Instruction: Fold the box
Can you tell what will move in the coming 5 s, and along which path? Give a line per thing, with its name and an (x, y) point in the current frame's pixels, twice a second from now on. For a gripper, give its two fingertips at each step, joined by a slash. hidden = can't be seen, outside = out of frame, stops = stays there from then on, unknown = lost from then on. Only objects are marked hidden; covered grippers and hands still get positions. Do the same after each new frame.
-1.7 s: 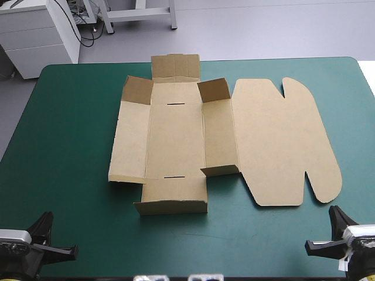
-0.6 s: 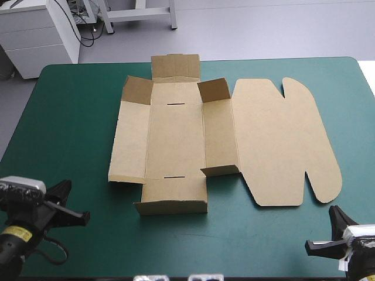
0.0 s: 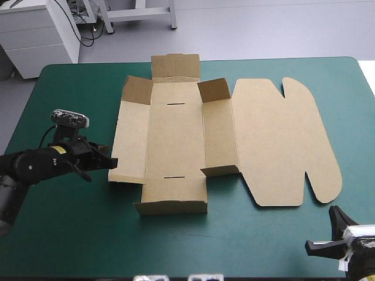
brown cardboard box: (221, 139) (221, 139) (221, 139) (221, 139) (221, 139) (222, 139) (224, 139) (219, 146) (209, 160) (201, 173) (207, 180)
left gripper: (108, 149)/(117, 163) (101, 137)/(110, 150) (94, 125)/(104, 138) (105, 142)/(113, 139) (110, 147)/(126, 141) (120, 152)/(138, 146) (129, 154)/(140, 151) (135, 146)/(139, 145) (139, 132)/(144, 132) (145, 118)/(149, 120) (158, 113)/(160, 110)
right gripper: (306, 247)/(333, 207) (306, 247)/(333, 207) (306, 247)/(333, 207) (306, 247)/(333, 207) (306, 247)/(333, 207) (306, 247)/(333, 207) (306, 247)/(333, 207) (305, 247)/(330, 206) (302, 246)/(325, 205) (300, 245)/(320, 204) (298, 241)/(317, 203)

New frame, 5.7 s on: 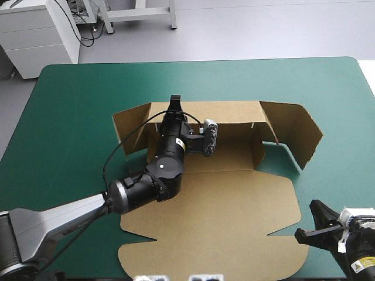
right gripper: (296, 235)/(313, 201) (295, 175)/(311, 151) (294, 115)/(310, 102) (285, 106)/(299, 103) (275, 99)/(288, 104) (275, 122)/(284, 124) (270, 147)/(275, 144) (268, 165)/(270, 153) (263, 169)/(260, 156) (248, 161)/(248, 145) (240, 154)/(250, 137)

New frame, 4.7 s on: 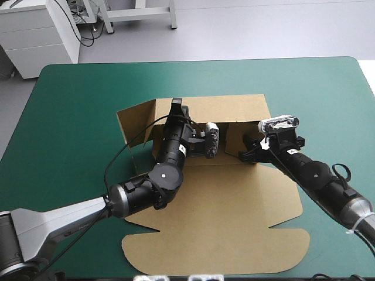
brown cardboard box: (210, 186) (210, 186) (209, 182) (208, 169) (208, 166) (208, 166) (207, 168) (206, 173) (204, 177) (214, 187) (217, 191)
left gripper: (177, 107)/(177, 98) (176, 109)/(176, 98) (179, 116)/(179, 100) (188, 130)/(190, 109) (176, 139)/(175, 114) (129, 129)/(133, 138) (96, 122)/(102, 144) (83, 121)/(87, 131) (70, 121)/(72, 118) (68, 119)/(70, 116) (72, 116)/(74, 112)
right gripper: (239, 156)/(245, 137) (241, 153)/(254, 136) (241, 145)/(258, 132) (237, 129)/(254, 121) (236, 125)/(253, 119) (236, 125)/(253, 119) (237, 125)/(253, 119) (240, 123)/(253, 118) (243, 122)/(253, 118) (251, 118)/(262, 120) (257, 112)/(270, 121)

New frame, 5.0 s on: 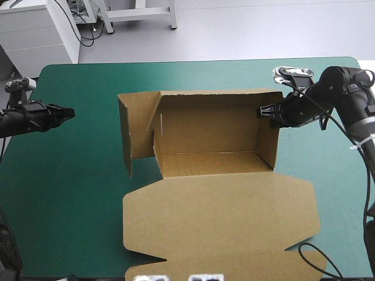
brown cardboard box: (217, 191) (218, 194) (219, 193) (220, 191) (220, 190) (220, 190) (220, 188) (220, 183) (219, 173) (215, 153) (216, 151)
left gripper: (73, 115)/(74, 112) (79, 115)/(81, 111) (79, 114)/(81, 111) (78, 114)/(80, 111) (78, 116)/(80, 112) (78, 117)/(80, 113) (78, 118)/(80, 114) (80, 118)/(82, 114) (81, 117)/(83, 114) (92, 115)/(94, 111) (115, 115)/(117, 112)
right gripper: (257, 112)/(271, 121) (250, 108)/(264, 122) (246, 106)/(258, 118) (242, 105)/(252, 115) (239, 112)/(250, 123) (237, 120)/(248, 132) (235, 124)/(248, 135) (236, 121)/(254, 129) (241, 115)/(262, 121) (256, 105)/(276, 108) (253, 101)/(273, 105)

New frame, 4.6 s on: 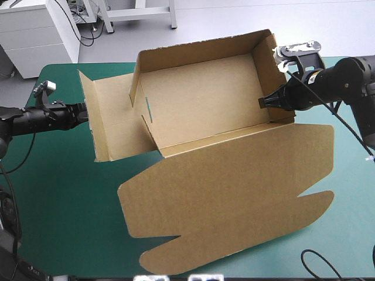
brown cardboard box: (214, 150) (217, 151) (218, 155) (218, 161) (220, 163) (220, 164) (220, 164) (222, 167) (222, 169) (222, 167) (220, 166)
left gripper: (97, 115)/(99, 111) (122, 116)/(123, 112) (140, 114)/(142, 111) (143, 109)/(146, 107) (143, 109)/(149, 105) (141, 110)/(150, 104) (146, 118)/(156, 109) (151, 124)/(168, 112) (150, 128)/(174, 115) (148, 128)/(172, 116) (145, 128)/(171, 116)
right gripper: (259, 103)/(278, 106) (251, 101)/(270, 105) (241, 101)/(262, 106) (232, 107)/(255, 109) (233, 107)/(256, 110) (233, 109)/(257, 111) (234, 109)/(257, 111) (230, 110)/(254, 112) (225, 111)/(250, 112) (225, 108)/(251, 110) (225, 107)/(251, 109)

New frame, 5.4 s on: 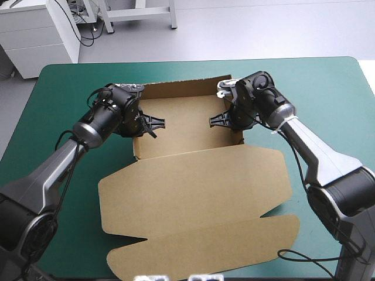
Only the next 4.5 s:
left gripper: (130, 130)/(165, 124) (131, 136)/(170, 132) (128, 136)/(171, 132) (122, 133)/(169, 129) (117, 130)/(169, 127) (112, 127)/(168, 124) (118, 98)/(168, 92) (116, 88)/(151, 88) (109, 123)/(121, 135) (86, 185)/(95, 210)
right gripper: (210, 122)/(236, 125) (210, 128)/(236, 132) (212, 127)/(237, 131) (212, 125)/(236, 130) (213, 122)/(233, 128) (214, 119)/(230, 125) (211, 93)/(226, 101) (211, 89)/(227, 97) (213, 92)/(228, 100) (210, 109)/(225, 117)

